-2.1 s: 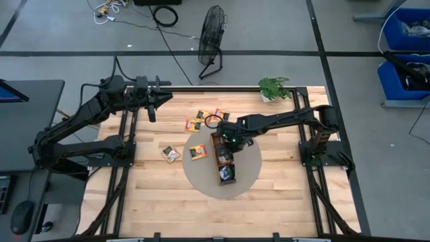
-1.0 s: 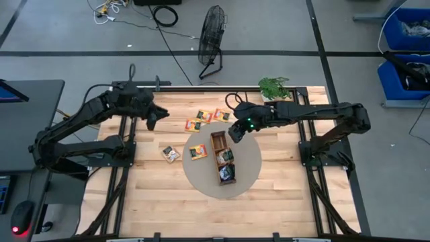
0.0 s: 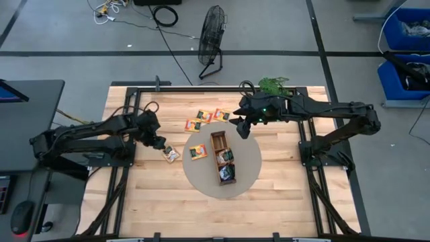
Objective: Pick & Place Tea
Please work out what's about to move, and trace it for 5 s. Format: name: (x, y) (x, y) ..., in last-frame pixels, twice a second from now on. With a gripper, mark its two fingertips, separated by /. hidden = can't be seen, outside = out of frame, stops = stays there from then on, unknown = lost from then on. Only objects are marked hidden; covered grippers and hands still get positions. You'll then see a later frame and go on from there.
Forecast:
beige tea packet: (171, 154) (171, 154) (172, 155) (176, 151) (183, 143) (189, 139) (191, 138) (191, 138) (191, 140) (192, 142) (194, 147)
robot's left gripper: (160, 146)/(165, 148) (162, 153)/(168, 154) (164, 153)/(165, 154) (169, 151)/(169, 151) (178, 140)/(178, 140) (181, 139)/(181, 139) (183, 138)/(183, 138) (183, 138)/(183, 138) (183, 139)/(183, 139) (184, 142)/(184, 142) (185, 146)/(185, 146)
robot's right gripper: (229, 121)/(233, 113) (230, 121)/(234, 114) (231, 119)/(235, 112) (230, 119)/(235, 112) (220, 123)/(224, 118) (218, 125)/(222, 120) (220, 127)/(225, 122) (221, 129)/(226, 124) (222, 128)/(226, 123) (221, 130)/(224, 124) (209, 131)/(210, 124)

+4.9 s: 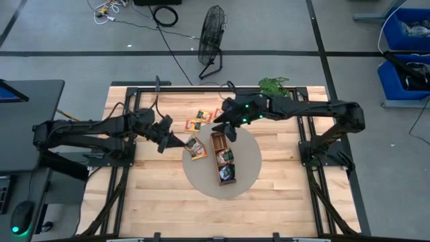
beige tea packet: (194, 145) (193, 152) (192, 155) (192, 156) (193, 156) (196, 151) (213, 146) hidden hidden hidden hidden
robot's left gripper: (185, 145)/(185, 145) (184, 152)/(184, 152) (184, 153)/(184, 153) (184, 154)/(184, 154) (185, 153)/(185, 153) (189, 139)/(189, 143) (183, 116)/(184, 120) (176, 105)/(178, 110) (175, 101)/(177, 105) stops
robot's right gripper: (212, 130)/(214, 122) (199, 140)/(199, 133) (191, 153)/(190, 145) (191, 157)/(190, 150) (190, 155)/(190, 154) (197, 146)/(197, 146) (211, 127)/(211, 127) (230, 140)/(230, 140) (226, 149)/(226, 149) (224, 153)/(224, 153) (222, 162)/(225, 161)

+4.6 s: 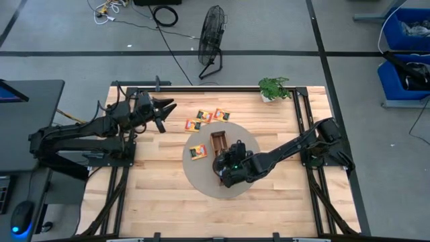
robot's left gripper: (174, 100)/(177, 104) (174, 100)/(177, 104) (175, 100)/(177, 105) (176, 107)/(178, 110) (184, 136)/(186, 139) (188, 148)/(192, 151) (188, 147)/(193, 150) (190, 149)/(195, 152) (194, 151)/(196, 151) (196, 151)/(196, 152) (196, 156)/(198, 157)
robot's right gripper: (223, 153)/(224, 152) (221, 163)/(225, 160) (223, 155)/(227, 152) (225, 148)/(229, 145) (231, 148)/(235, 145) (232, 150)/(236, 147) (232, 150)/(236, 147) (232, 150)/(236, 147) stops

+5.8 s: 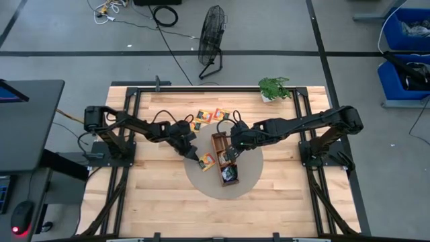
yellow tea packet: (206, 161) (206, 161) (206, 161) (206, 161) (206, 161) (208, 162) (212, 164) (215, 166) (218, 168) (217, 169) (214, 168)
wooden compartment box: (225, 159) (225, 159) (225, 159) (225, 159) (225, 159) (227, 159) (230, 159) (232, 159) stops
round grey mat: (224, 161) (224, 161) (224, 161) (224, 161) (224, 161) (226, 161) (228, 161) (231, 161) stops
robot's left gripper: (198, 160)/(199, 161) (201, 165)/(203, 167) (198, 162)/(203, 164) (191, 162)/(197, 165) (194, 161)/(200, 163) (197, 161)/(203, 162) (198, 162)/(204, 163) (207, 164)/(211, 166) stops
robot's right gripper: (232, 146)/(236, 143) (232, 146)/(236, 143) (235, 146)/(238, 143) (235, 144)/(239, 140) (236, 141)/(239, 138) (235, 140)/(239, 137) (235, 140)/(239, 137) (236, 140)/(239, 136) (236, 140)/(239, 136) (228, 151)/(229, 147) (218, 156)/(218, 148)

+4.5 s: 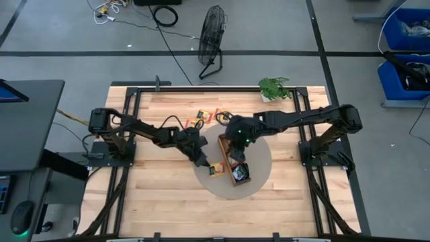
yellow tea packet: (217, 169) (214, 168) (214, 169) (216, 167) (217, 160) (223, 133) (217, 111) (213, 105) (212, 108) (212, 126) (211, 141)
robot's left gripper: (210, 166)/(210, 166) (208, 166)/(208, 166) (207, 166)/(207, 166) (209, 165)/(209, 165) (212, 157)/(212, 158) (212, 128)/(211, 132) (213, 111)/(211, 117) (213, 110)/(212, 114) (212, 112)/(212, 112) (208, 132)/(208, 132) (205, 146)/(205, 146)
robot's right gripper: (228, 151)/(229, 147) (218, 156)/(218, 148) (215, 166)/(213, 156) (215, 171)/(213, 164) (215, 161)/(215, 161) (228, 135)/(228, 135) (220, 111)/(220, 111) (215, 106)/(215, 106) (215, 106)/(215, 106) (230, 121)/(231, 118) (227, 128)/(228, 126)

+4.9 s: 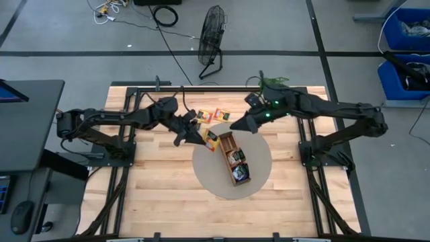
yellow tea packet: (211, 140) (209, 147) (209, 147) (209, 147) (213, 144) (220, 139) (227, 134) (228, 136) stops
robot's left gripper: (206, 143)/(206, 143) (203, 150)/(203, 150) (203, 150)/(203, 150) (203, 149)/(203, 150) (206, 142)/(206, 144) (199, 112)/(202, 116) (185, 106)/(188, 111) (181, 105)/(184, 110) (180, 108)/(182, 113) stops
robot's right gripper: (230, 128)/(231, 126) (215, 137)/(217, 134) (209, 145)/(211, 141) (209, 142)/(209, 142) (216, 136)/(216, 136) (228, 120)/(228, 120) (232, 127)/(232, 127) (232, 128)/(232, 128) (232, 129)/(232, 129) stops

